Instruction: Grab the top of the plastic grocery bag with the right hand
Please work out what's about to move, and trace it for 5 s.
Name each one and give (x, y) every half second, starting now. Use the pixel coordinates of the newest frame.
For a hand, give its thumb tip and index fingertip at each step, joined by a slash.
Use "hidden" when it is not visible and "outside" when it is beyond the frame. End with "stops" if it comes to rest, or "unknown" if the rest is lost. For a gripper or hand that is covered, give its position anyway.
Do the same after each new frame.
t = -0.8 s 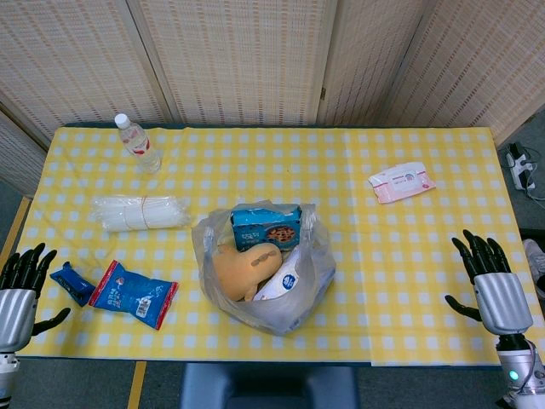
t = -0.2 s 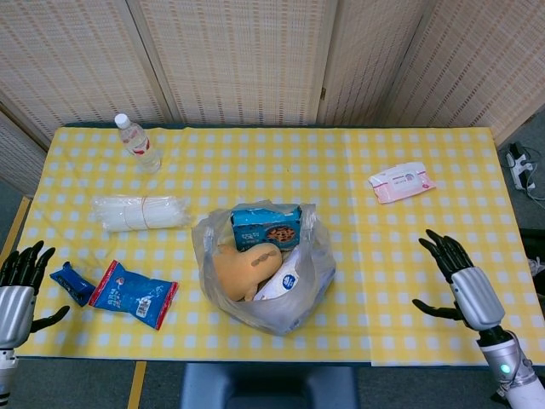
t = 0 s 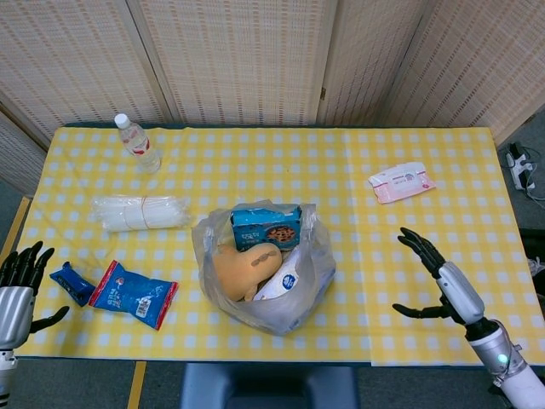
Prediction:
translucent plastic grocery bag with contents: (263, 267) (263, 267) (263, 267) (263, 267) (263, 267) (264, 267) (264, 267) (264, 268) (262, 268) (258, 265) (253, 258)
left robot hand: (69, 307)/(54, 249) (66, 306)/(50, 247) (63, 306)/(46, 247) (60, 306)/(42, 247) (59, 306)/(39, 247) (57, 307)/(37, 248) (55, 308)/(34, 249) (50, 310)/(25, 250) (45, 310)/(19, 251) stops
right robot hand: (393, 305)/(399, 238) (374, 314)/(354, 236) (355, 305)/(326, 235) (338, 298)/(303, 233) (315, 300)/(276, 238) (286, 311)/(247, 248) (256, 319)/(221, 256) (229, 316)/(197, 254) (209, 308)/(176, 249) (201, 293)/(168, 249) (208, 240)/(198, 242)

